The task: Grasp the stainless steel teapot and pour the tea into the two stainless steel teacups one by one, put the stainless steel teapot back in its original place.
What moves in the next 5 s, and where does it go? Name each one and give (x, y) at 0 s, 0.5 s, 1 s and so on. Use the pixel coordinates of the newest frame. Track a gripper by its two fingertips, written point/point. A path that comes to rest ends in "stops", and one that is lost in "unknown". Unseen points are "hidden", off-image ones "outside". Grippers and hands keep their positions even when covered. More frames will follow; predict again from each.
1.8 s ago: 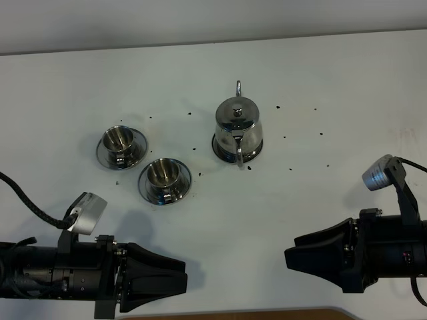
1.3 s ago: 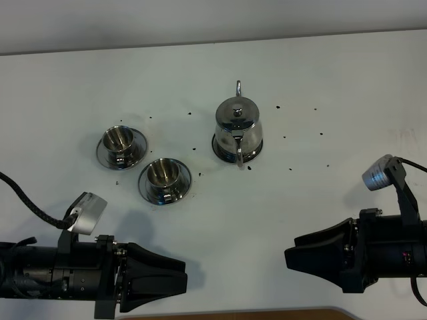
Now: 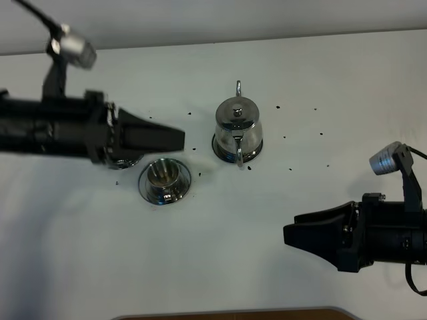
left gripper: (184, 142)/(183, 137) (89, 146)/(91, 141) outside outside outside outside outside outside outside outside outside
right gripper: (284, 235)/(295, 222) (280, 166)/(292, 158) (288, 102)/(297, 97) (271, 104)/(275, 91) (254, 107)/(253, 84) (244, 116)/(243, 101) (229, 125)/(255, 117) (219, 121)/(252, 114) (214, 116)/(248, 113) (209, 118)/(243, 119) (209, 136)/(242, 139)

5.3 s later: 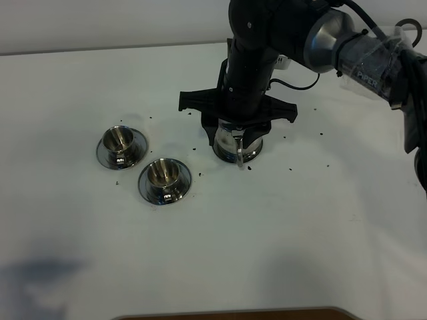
stainless steel teapot: (238, 127) (238, 127) (238, 127) (238, 127) (238, 127) (238, 127) (239, 127) (240, 126) (242, 125) (244, 123) (247, 121)
round steel saucer: (238, 143) (238, 143) (238, 143) (237, 143) (237, 143) (237, 143) (237, 142) (239, 141) (241, 139) (244, 138) (245, 138)
right gripper: (211, 145)/(245, 148) (215, 147)/(247, 149) (217, 154)/(249, 156) (219, 158)/(251, 159) (221, 155)/(253, 157) (224, 154)/(256, 154) (225, 154)/(256, 155) (227, 151)/(253, 151) (236, 149)/(248, 149) (240, 148)/(253, 147) (245, 148)/(258, 146)

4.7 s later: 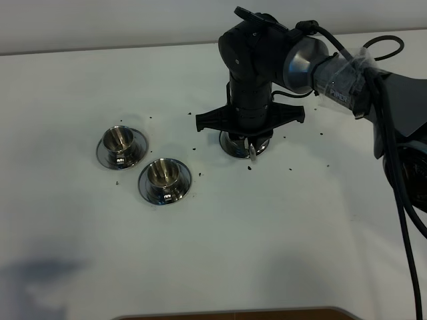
stainless steel teapot: (246, 123) (248, 121) (219, 108) (191, 99) (170, 105) (164, 110) (164, 114) (163, 112) (162, 111) (161, 109) (160, 106)
right gripper: (242, 148)/(256, 147) (246, 147)/(259, 145) (231, 136)/(241, 132) (214, 127)/(221, 121) (197, 127)/(201, 119) (194, 123)/(195, 115) (195, 118)/(194, 110) (193, 113)/(191, 105) (192, 108)/(189, 100) (189, 101)/(185, 93) (186, 95)/(182, 88)

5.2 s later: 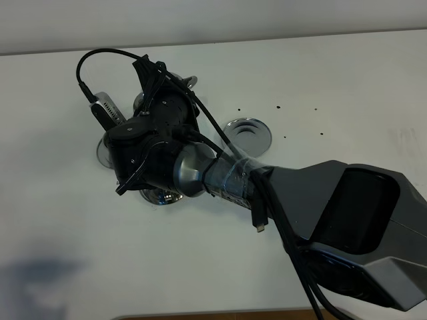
stainless steel teapot: (159, 105) (160, 103) (161, 100) (161, 103) (161, 109) (157, 108) (155, 107) (159, 107) (171, 103) (180, 98) (197, 107)
right gripper: (185, 94)/(181, 87) (185, 91)/(181, 84) (186, 89)/(182, 81) (189, 96)/(186, 88) (192, 106)/(189, 98) (188, 115)/(188, 106) (184, 124)/(187, 116) (186, 131)/(192, 124) (197, 130)/(204, 124) (206, 128)/(213, 122) (225, 138)/(232, 132)

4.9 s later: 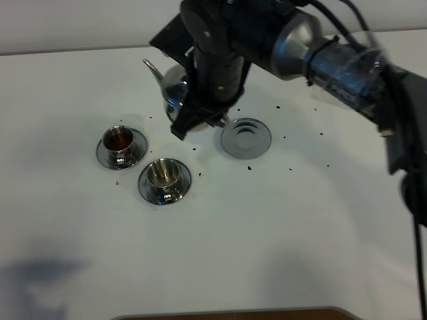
stainless steel teapot: (187, 94) (231, 149) (224, 155) (218, 159) (214, 155) (211, 146) (208, 135) (207, 130) (206, 125) (205, 123) (208, 130)
right gripper: (213, 126)/(220, 120) (262, 177)/(269, 170) (258, 173)/(260, 163) (252, 164)/(252, 154) (247, 151)/(245, 142) (243, 138)/(238, 129) (238, 125)/(232, 117) (234, 118)/(229, 111) (231, 112)/(225, 105) (230, 109)/(223, 102) (235, 119)/(230, 112)

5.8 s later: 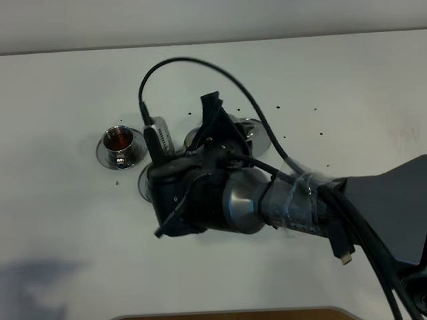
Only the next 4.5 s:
stainless steel teapot: (211, 141) (212, 139) (219, 127) (245, 84) (248, 95) (249, 115) (249, 120) stops
right gripper: (244, 135)/(240, 126) (237, 153)/(241, 146) (237, 158)/(247, 152) (259, 118)/(269, 114) (258, 129)/(269, 125) (256, 146)/(267, 143) (255, 151)/(266, 148) stops

